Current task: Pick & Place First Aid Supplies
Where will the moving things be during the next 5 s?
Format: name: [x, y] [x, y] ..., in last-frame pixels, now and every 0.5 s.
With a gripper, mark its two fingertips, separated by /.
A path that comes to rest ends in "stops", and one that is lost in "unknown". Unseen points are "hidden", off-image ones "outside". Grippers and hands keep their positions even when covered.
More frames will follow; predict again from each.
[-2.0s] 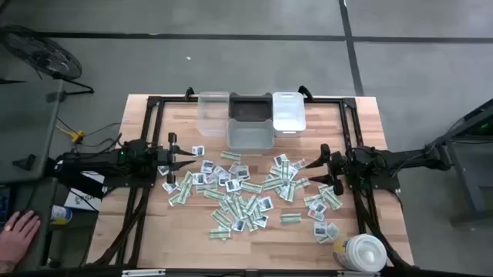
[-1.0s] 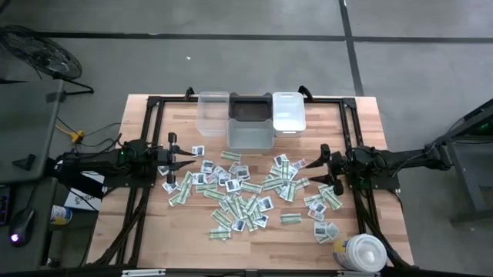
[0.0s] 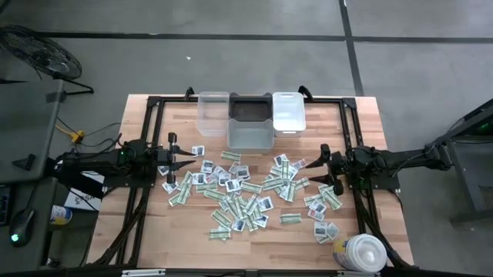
robot's right gripper: [309, 179]/[306, 168] [309, 179]/[306, 168] [309, 179]/[306, 168] [310, 179]/[306, 169] [312, 173]/[311, 166] [307, 175]/[308, 170] [304, 174]/[309, 172] [316, 177]/[324, 175] [321, 181]/[331, 179] [320, 181]/[328, 175] [317, 186]/[327, 181]

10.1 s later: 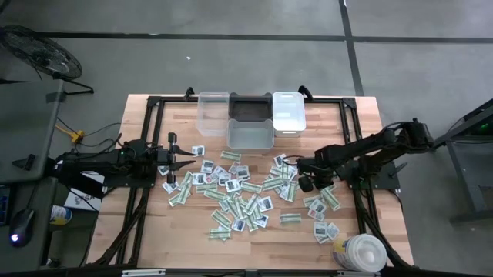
green-striped bandage packet: [326, 188] [317, 178] [312, 169] [299, 159] [281, 148] [263, 136] [254, 135] [252, 141] stops
green-striped bandage packet: [330, 198] [324, 190] [325, 187] stops
green-striped bandage packet: [330, 200] [325, 194] stops
robot's right gripper: [322, 187]/[322, 187] [313, 181]/[313, 181] [310, 173]/[310, 173] [304, 167]/[304, 167] [288, 152]/[288, 152] [266, 141]/[266, 141] [255, 137]/[255, 137] [260, 141]/[257, 137] [269, 130]/[270, 123] [299, 158]/[304, 154] [313, 176]/[322, 173]

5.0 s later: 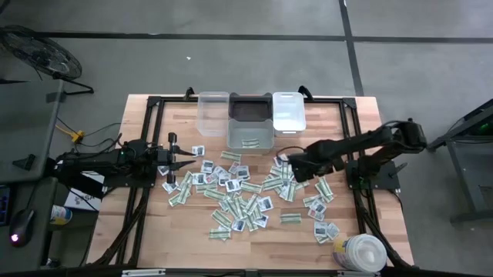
green-striped bandage packet: [325, 185] [325, 185] [325, 185] [326, 185] [326, 185] [325, 185] [321, 182] [302, 170] [277, 155] [252, 139] [249, 138]
robot's right gripper: [313, 175]/[322, 173] [316, 180]/[326, 177] [318, 180]/[327, 176] [321, 180]/[329, 177] [322, 182]/[326, 180] [323, 181]/[323, 181] [322, 176]/[322, 176] [313, 168]/[313, 168] [286, 145]/[286, 145] [256, 131]/[256, 131] [252, 137]/[252, 137]

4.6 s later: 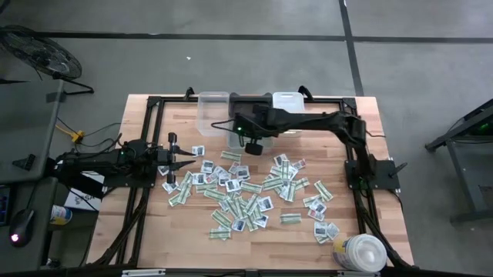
green-striped bandage packet: [246, 135] [250, 139] [254, 142] stops
green-striped bandage packet: [285, 171] [285, 171] [285, 171] [285, 171] [285, 171] [285, 171] [285, 171] [285, 171] [285, 171] [282, 170] [275, 167]
robot's right gripper: [252, 131]/[252, 131] [254, 138]/[254, 138] [255, 140]/[255, 138] [265, 148]/[267, 142] [284, 163]/[287, 159] [289, 167]/[293, 165] [286, 162]/[291, 160] [285, 163]/[289, 161] [286, 164]/[288, 163] [286, 164]/[286, 164] [281, 161]/[281, 161]

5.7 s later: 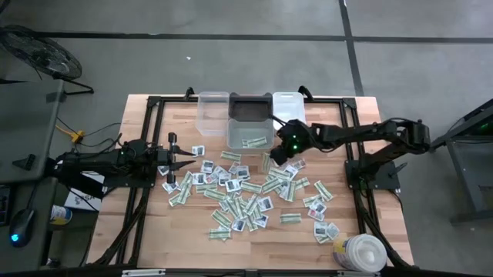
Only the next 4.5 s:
green-striped bandage packet: [267, 163] [260, 151] [255, 138] [249, 131] [254, 136] [256, 140] stops
robot's right gripper: [269, 157]/[269, 157] [260, 144]/[260, 144] [263, 129]/[263, 129] [255, 129]/[255, 129] [256, 132]/[256, 132] [253, 137]/[257, 137] [267, 173]/[269, 169] [276, 188]/[274, 181] [272, 195]/[269, 189] [269, 195]/[267, 190]

